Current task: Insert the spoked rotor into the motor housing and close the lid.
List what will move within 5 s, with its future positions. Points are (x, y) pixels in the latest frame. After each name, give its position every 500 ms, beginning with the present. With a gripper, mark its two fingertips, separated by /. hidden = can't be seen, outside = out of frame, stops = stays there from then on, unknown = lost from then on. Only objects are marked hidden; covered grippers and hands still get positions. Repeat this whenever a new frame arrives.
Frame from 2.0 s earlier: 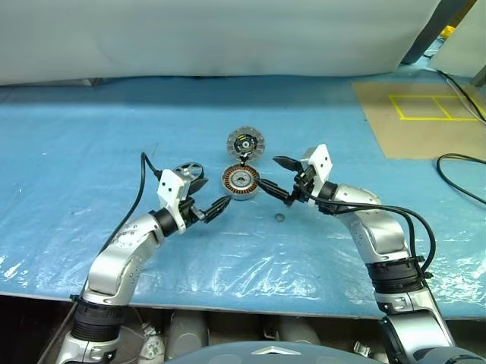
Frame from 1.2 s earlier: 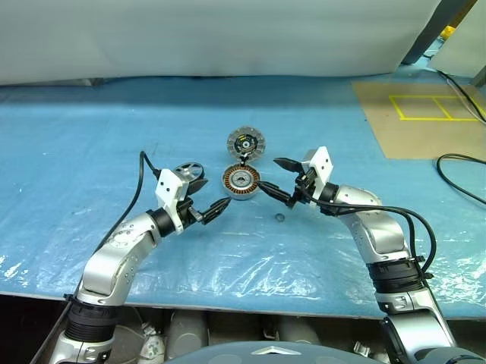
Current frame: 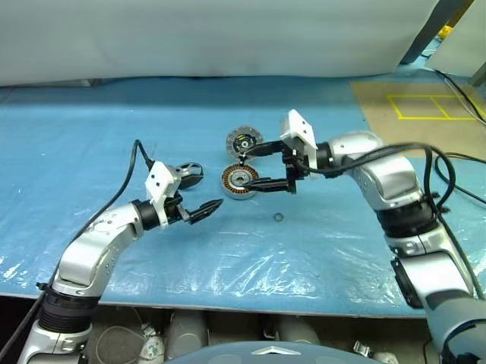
motor housing with copper coils: (241, 181) (243, 181) (240, 181) (238, 180) (238, 180) (238, 180) (238, 180) (237, 196) (236, 213) (231, 219) (229, 221)
round motor lid with circuit board: (245, 144) (247, 144) (245, 143) (244, 143) (244, 143) (244, 143) (244, 143) (244, 158) (241, 174) (230, 179) (230, 177)
left gripper: (204, 176)/(223, 199) (204, 181)/(222, 206) (204, 188)/(225, 213) (209, 190)/(229, 214) (210, 190)/(232, 215) (211, 193)/(232, 215) (213, 190)/(236, 212) (215, 187)/(236, 211) (209, 185)/(229, 210) (208, 188)/(225, 215) (209, 187)/(229, 212)
right gripper: (243, 152)/(242, 186) (236, 164)/(235, 190) (242, 169)/(244, 192) (244, 179)/(243, 201) (241, 179)/(238, 202) (241, 183)/(238, 205) (241, 186)/(240, 196) (239, 202)/(238, 213) (238, 220)/(238, 231) (232, 226)/(232, 238) (226, 215)/(226, 229)

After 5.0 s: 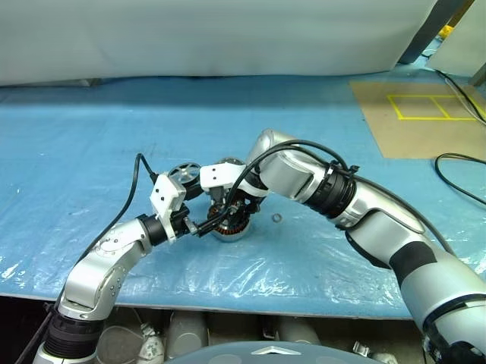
small metal ring: (277, 218) (280, 219) (279, 219) (277, 218) (277, 218) (277, 219) (279, 218) (279, 216) (274, 213) (267, 209) (257, 209)
left gripper: (209, 187)/(229, 212) (212, 197)/(230, 226) (212, 204)/(230, 237) (210, 207)/(226, 240) (210, 206)/(226, 239) (209, 212)/(226, 246) (211, 213)/(228, 247) (220, 214)/(236, 249) (220, 211)/(236, 247) (216, 210)/(232, 245) (211, 206)/(228, 242)
right gripper: (226, 215)/(226, 229) (249, 190)/(248, 209) (275, 186)/(270, 204) (286, 207)/(279, 226) (280, 209)/(272, 228) (279, 207)/(272, 227) (280, 211)/(275, 223) (279, 211)/(276, 221) (274, 208)/(271, 218) (266, 204)/(264, 214) (256, 203)/(254, 214)

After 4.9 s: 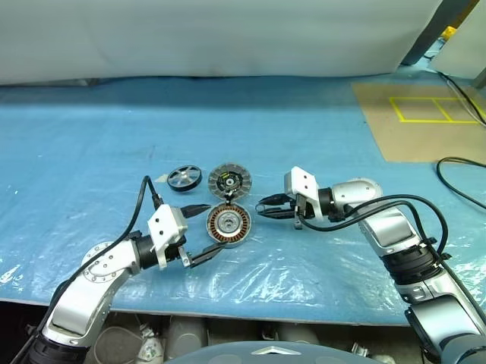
small metal ring: (260, 208) (246, 213) (233, 217) (228, 218) stops
right gripper: (258, 202)/(257, 213) (245, 207)/(244, 218) (232, 212)/(231, 223) (227, 213)/(227, 223) (227, 212)/(227, 223) (227, 212)/(227, 224) (226, 210)/(230, 227) (226, 206)/(229, 221) (223, 210)/(224, 214) (223, 214)/(225, 217) (218, 215)/(220, 218)

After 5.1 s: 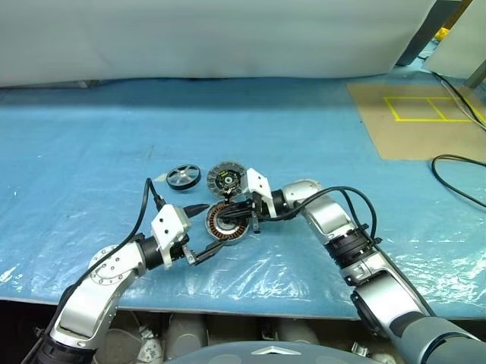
right gripper: (217, 215)/(219, 218) (221, 215)/(222, 218) (222, 215)/(223, 218) (221, 214)/(222, 217) (217, 212)/(219, 215) (213, 206)/(213, 209) (215, 214)/(216, 218) (212, 209)/(213, 212) (215, 214)/(217, 217) stops

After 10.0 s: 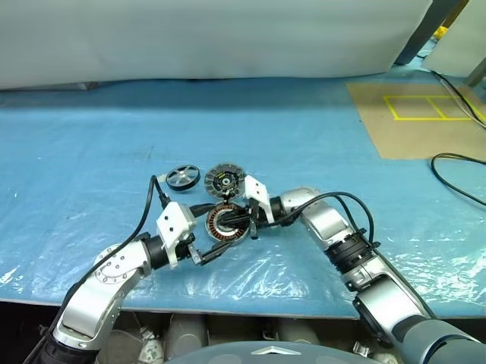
motor housing with copper coils: (227, 224) (229, 224) (230, 224) (234, 224) (237, 223) (240, 222) stops
round motor lid with circuit board: (226, 181) (229, 180) (229, 180) (234, 180) (237, 180) (240, 180) stops
small metal ring: (227, 221) (229, 221) (230, 221) (234, 221) (237, 220) (240, 220) stops
spoked rotor: (183, 177) (186, 177) (187, 176) (191, 175) (194, 175) (197, 175) (199, 176) stops
left gripper: (216, 205)/(235, 239) (204, 197)/(224, 230) (162, 165)/(183, 187) (172, 150)/(183, 172) (182, 154)/(190, 177) (193, 158)/(196, 182) (198, 160)/(199, 184) (200, 162)/(201, 184) (201, 162)/(204, 179) (202, 168)/(203, 184) (202, 172)/(203, 183)
right gripper: (216, 221)/(218, 224) (224, 216)/(225, 219) (238, 204)/(239, 207) (252, 209)/(253, 212) (258, 205)/(258, 208) (263, 202)/(263, 205) (262, 204)/(262, 207) (260, 206)/(260, 209) (260, 205)/(260, 208) (264, 208)/(264, 211) (263, 209)/(263, 213)

